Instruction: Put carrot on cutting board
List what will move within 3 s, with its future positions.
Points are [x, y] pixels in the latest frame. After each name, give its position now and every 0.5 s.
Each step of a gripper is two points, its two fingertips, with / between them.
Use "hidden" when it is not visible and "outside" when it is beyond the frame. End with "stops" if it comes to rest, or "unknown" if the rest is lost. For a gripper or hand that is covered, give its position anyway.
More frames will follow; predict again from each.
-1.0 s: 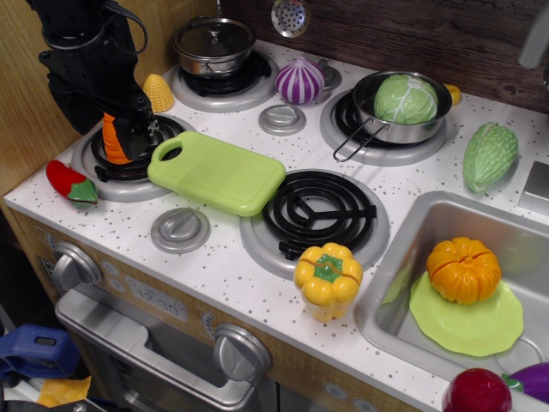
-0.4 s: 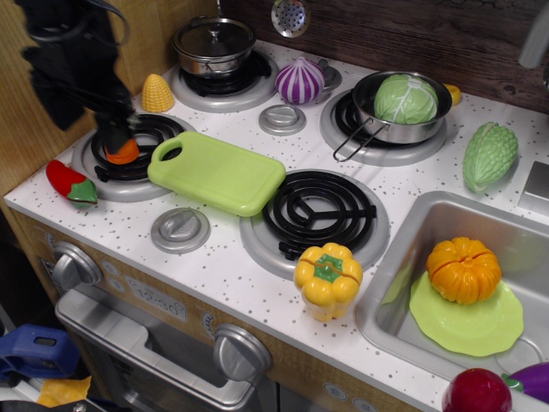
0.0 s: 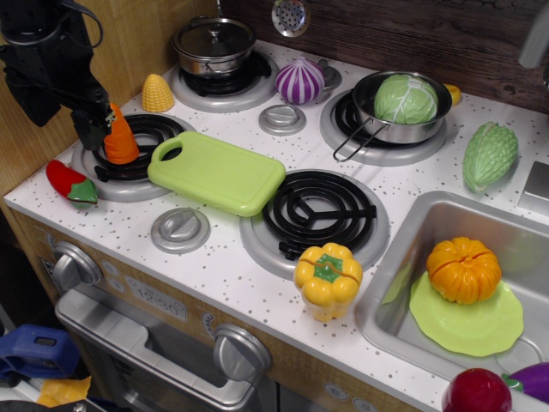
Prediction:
orange toy carrot: [120, 139] [120, 139] [120, 139] [120, 139] [118, 138] [152, 132] [185, 126]
black robot gripper: [40, 124]/[92, 149] [52, 115]/[98, 140] [68, 114]/[112, 136] [85, 128]/[126, 147] [101, 135]/[131, 150] [136, 130]/[167, 143] [170, 125]/[202, 136]

